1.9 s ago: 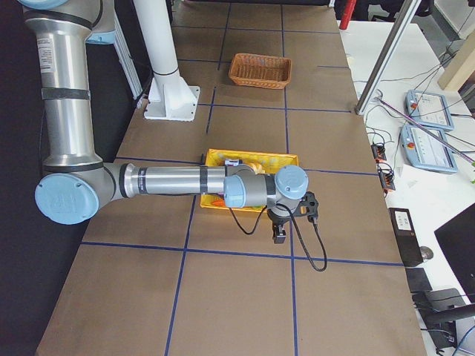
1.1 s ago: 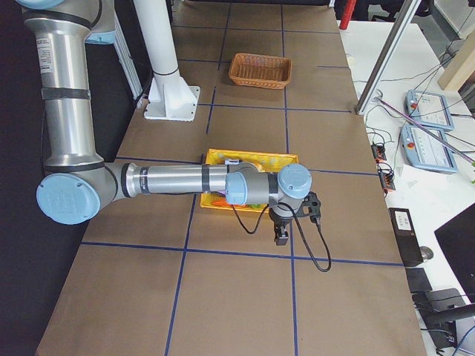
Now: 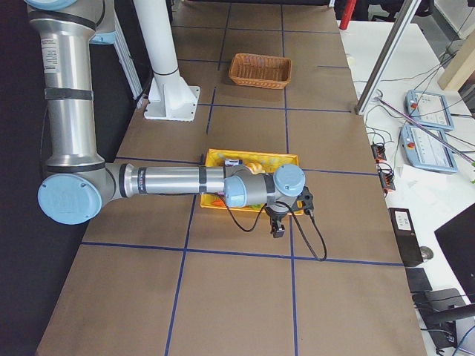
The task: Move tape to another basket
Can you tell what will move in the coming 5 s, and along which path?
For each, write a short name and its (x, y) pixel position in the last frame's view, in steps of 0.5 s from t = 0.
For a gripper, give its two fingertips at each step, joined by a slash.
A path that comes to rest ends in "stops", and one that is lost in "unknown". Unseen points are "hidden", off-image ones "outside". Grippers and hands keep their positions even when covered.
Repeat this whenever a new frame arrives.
yellow tape roll: hidden hidden (268, 191) (271, 183) (274, 175) (277, 168) hidden hidden hidden (241, 44) (239, 42)
robot's left gripper: outside outside/(277, 0) outside outside/(277, 0) outside outside (282, 1)/(281, 4) (280, 19)/(281, 18) (266, 35)/(269, 30) (256, 35)/(261, 21) (249, 29)/(255, 11)
robot's right gripper: (268, 207)/(273, 231) (272, 189)/(277, 210) (270, 183)/(275, 202) (272, 184)/(277, 202) (274, 190)/(276, 197) (279, 173)/(280, 177) (278, 128)/(277, 132) (268, 95)/(266, 99) (253, 72)/(251, 76) (243, 60)/(242, 64) (232, 51)/(231, 55)

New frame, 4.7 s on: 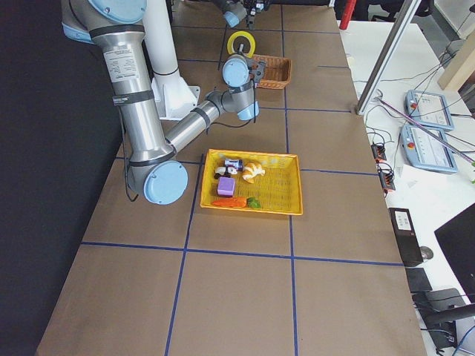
yellow tape roll: (241, 44) (238, 40) (234, 35) (233, 34) (232, 34) (232, 33) (233, 33) (237, 32) (241, 32) (247, 38) (254, 52)
robot's left gripper: (253, 31)/(259, 15) (247, 28)/(253, 8) (240, 28)/(246, 7) (238, 29)/(244, 8) (236, 31)/(243, 10) (236, 31)/(242, 10) (238, 28)/(241, 18) (239, 23)/(239, 23) (239, 19)/(239, 19) (250, 26)/(250, 26) (260, 53)/(260, 53)
robot's right gripper: (239, 56)/(238, 61) (230, 49)/(229, 53) (230, 44)/(229, 48) (230, 44)/(228, 48) (228, 42)/(227, 46) (228, 43)/(227, 47) (229, 43)/(227, 47) (232, 39)/(227, 53) (233, 41)/(227, 60) (251, 61)/(245, 82) (271, 96)/(265, 117)

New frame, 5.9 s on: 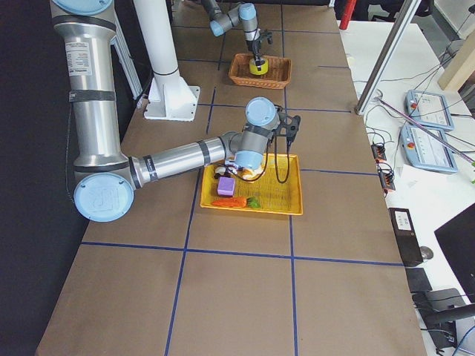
robot's left gripper: (261, 69)/(261, 69) (258, 73)/(258, 73) (258, 73)/(258, 76) (265, 47)/(264, 55) (270, 10)/(266, 19) outside outside outside stops
robot's right gripper: (278, 119)/(272, 140) (278, 119)/(271, 141) (278, 118)/(271, 140) (281, 125)/(274, 146) (285, 157)/(283, 180) (271, 193)/(274, 218) (261, 200)/(264, 225) (260, 195)/(263, 220) (261, 195)/(264, 220) (258, 196)/(262, 221) (255, 199)/(258, 223)

